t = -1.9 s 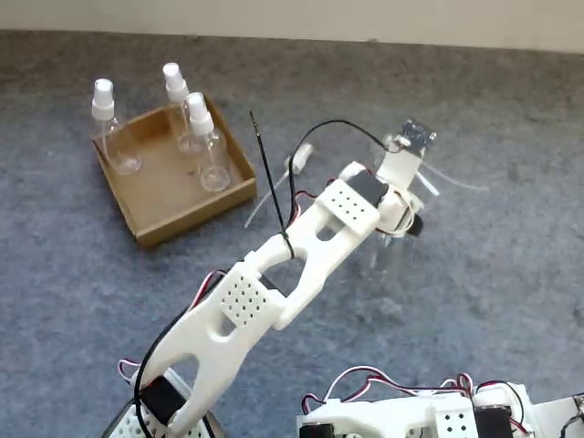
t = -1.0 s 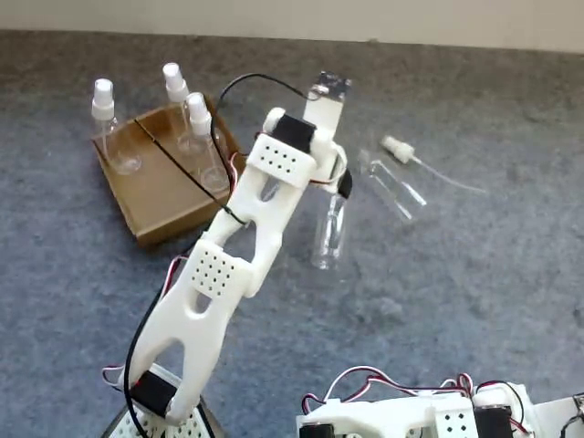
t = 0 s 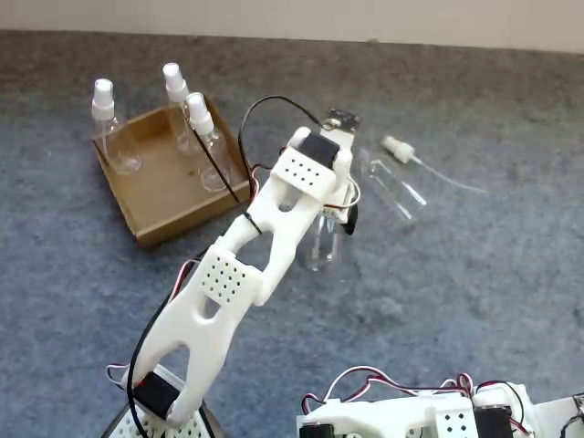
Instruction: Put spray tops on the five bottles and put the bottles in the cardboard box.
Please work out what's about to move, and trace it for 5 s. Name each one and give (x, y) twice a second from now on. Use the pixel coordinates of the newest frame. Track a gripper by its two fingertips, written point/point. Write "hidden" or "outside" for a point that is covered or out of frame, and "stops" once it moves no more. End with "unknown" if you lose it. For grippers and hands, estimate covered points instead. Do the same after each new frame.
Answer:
clear plastic bottle: (327, 229) (322, 228) (331, 194) (336, 156) (318, 171) (291, 209) (270, 240) (272, 245) (272, 251) stops
left gripper: (307, 219)/(348, 233) (308, 219)/(342, 231) (315, 184)/(353, 196) (317, 142)/(365, 155) (298, 154)/(350, 171) (270, 193)/(324, 217) (248, 225)/(303, 254) (248, 231)/(305, 257) (249, 237)/(305, 262) stops
right gripper: outside outside (494, 401)/(498, 408) (483, 367)/(489, 373) (478, 325)/(486, 330) (484, 297)/(493, 300) (490, 267)/(500, 269) (492, 229)/(507, 232) (476, 183)/(504, 185) (435, 159)/(468, 152) (404, 162)/(432, 147)

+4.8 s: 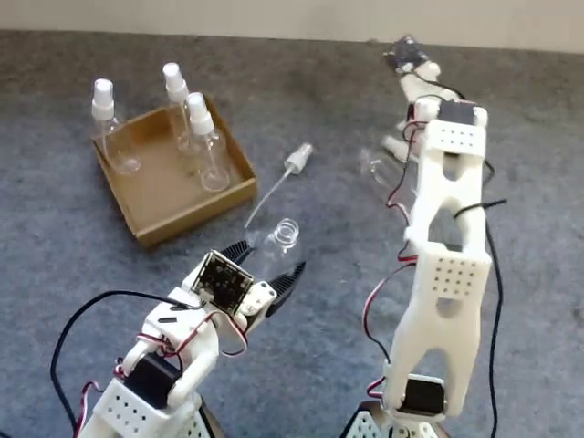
clear plastic bottle: (271, 254) (271, 252) (271, 251) (271, 251) (271, 251) (284, 263) (317, 296) (325, 307) stops
white spray top with tube: (416, 159) hidden hidden hidden hidden (506, 38) (530, 166) (486, 170) (415, 183) (381, 196) (380, 205)
clear plastic bottle: (393, 186) (386, 192) (380, 198) stops
left gripper: (251, 240)/(306, 262) (251, 238)/(306, 259) (251, 235)/(307, 256) (251, 235)/(308, 255) (252, 235)/(308, 255) (265, 243)/(321, 268) (300, 272)/(352, 311) (309, 281)/(361, 322) stops
right gripper: (408, 160)/(438, 145) (398, 164)/(423, 149) (389, 169)/(408, 153) (394, 149)/(413, 137) (426, 100)/(451, 92) (469, 44)/(519, 43) (498, 158)/(560, 160) (459, 171)/(512, 170) (393, 178)/(437, 171) (359, 189)/(402, 182) (358, 200)/(403, 193)

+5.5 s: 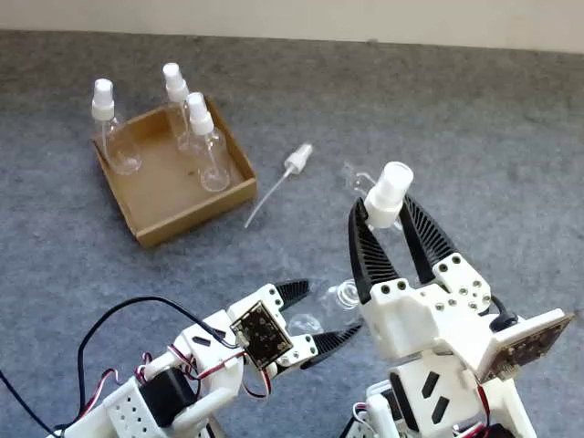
clear plastic bottle: (327, 309) (327, 309) (327, 309) (325, 300) (325, 300) (325, 300) (325, 300) (324, 293) (317, 281) (312, 277) (304, 270)
white spray top with tube: (382, 204) (382, 204) (390, 212) (389, 213) (385, 211) (375, 213) (375, 212) (351, 210) (342, 230) (333, 245) (325, 245)
left gripper: (310, 283)/(362, 324) (310, 283)/(362, 324) (310, 283)/(362, 324) (308, 273)/(362, 313) (308, 273)/(362, 313) (308, 273)/(362, 313) (307, 273)/(362, 313) (306, 269)/(359, 311) (295, 254)/(349, 292) (291, 249)/(350, 282) (286, 244)/(347, 275)
right gripper: (360, 198)/(404, 194) (360, 198)/(404, 194) (368, 204)/(415, 202) (367, 206)/(413, 203) (362, 206)/(409, 202) (351, 208)/(399, 200) (350, 205)/(400, 199) (330, 204)/(371, 195) (324, 227)/(361, 216) (310, 241)/(357, 227) (306, 253)/(349, 234)

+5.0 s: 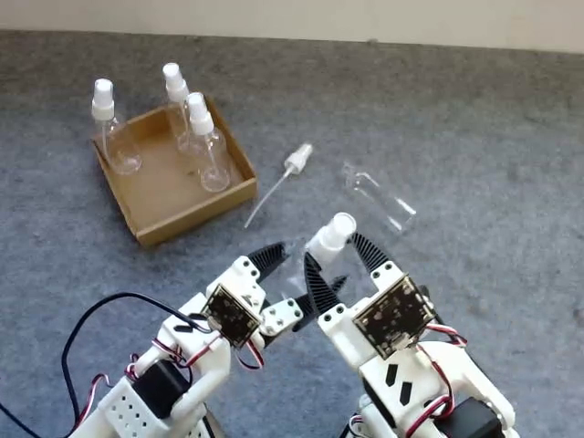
clear plastic bottle: (305, 271) (293, 258) (249, 215) (243, 209) (277, 231) (271, 226) (262, 219) (168, 178) (135, 148) (141, 153) (144, 161)
white spray top with tube: (326, 245) (310, 231) (250, 183) (241, 178) (281, 202) (272, 202) (259, 201) (153, 164) (116, 122) (127, 118) (132, 123)
left gripper: (287, 245)/(348, 276) (272, 235)/(335, 259) (218, 199)/(286, 206) (210, 193)/(279, 197) (248, 210)/(317, 226) (241, 208)/(310, 222) (230, 205)/(301, 215) (128, 177)/(204, 165) (92, 145)/(170, 129) (108, 144)/(170, 134) (117, 149)/(168, 143)
right gripper: (307, 253)/(350, 235) (304, 255)/(337, 229) (302, 259)/(329, 232) (287, 263)/(294, 256) (274, 297)/(279, 291) (282, 293)/(288, 287) (292, 286)/(298, 281) (293, 286)/(298, 280) (290, 277)/(296, 272) (288, 269)/(294, 264) (287, 266)/(293, 261)

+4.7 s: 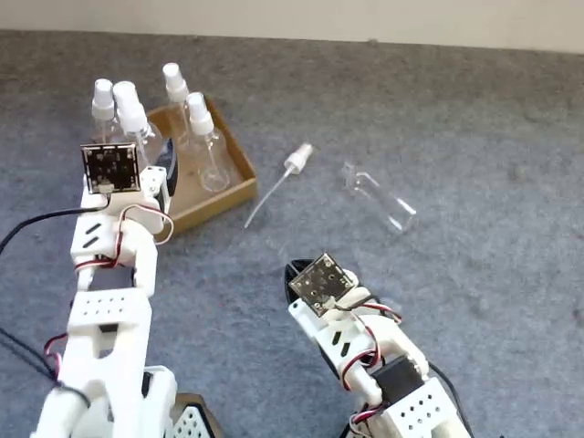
clear plastic bottle: (144, 157) (143, 165) (140, 169) (137, 165) (134, 161) (133, 161) (138, 174) (138, 178) (136, 176) stops
white spray top with tube: (133, 117) (130, 129) (125, 136) (122, 131) (119, 127) (114, 130) (101, 164) (97, 183) (89, 177) (82, 172) (81, 172)
left gripper: (117, 144)/(172, 138) (117, 152)/(165, 147) (113, 157)/(160, 151) (112, 157)/(158, 149) (111, 156)/(157, 148) (108, 159)/(158, 149) (101, 170)/(164, 157) (101, 170)/(166, 157) (101, 167)/(166, 158) stops

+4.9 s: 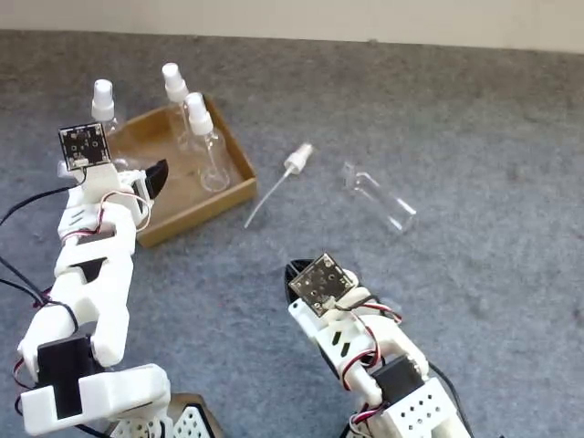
clear plastic bottle: (132, 173) (141, 168) stops
white spray top with tube: (80, 171) (83, 176) (73, 189) (62, 201) hidden (63, 201) stops
left gripper: (100, 164)/(166, 160) (101, 165)/(150, 160) (102, 164)/(144, 161) (100, 166)/(142, 164) (114, 183)/(157, 182) (163, 215)/(204, 220) (236, 235)/(273, 248) (300, 225)/(332, 244) (341, 205)/(372, 226) (348, 192)/(400, 218) (334, 182)/(393, 196)
right gripper: (287, 266)/(293, 261) (287, 266)/(293, 261) (287, 266)/(293, 261) (287, 266)/(293, 261) (307, 260)/(313, 256) (355, 248)/(362, 245) (438, 260)/(445, 259) (464, 293)/(471, 295) (443, 322)/(450, 327) stops

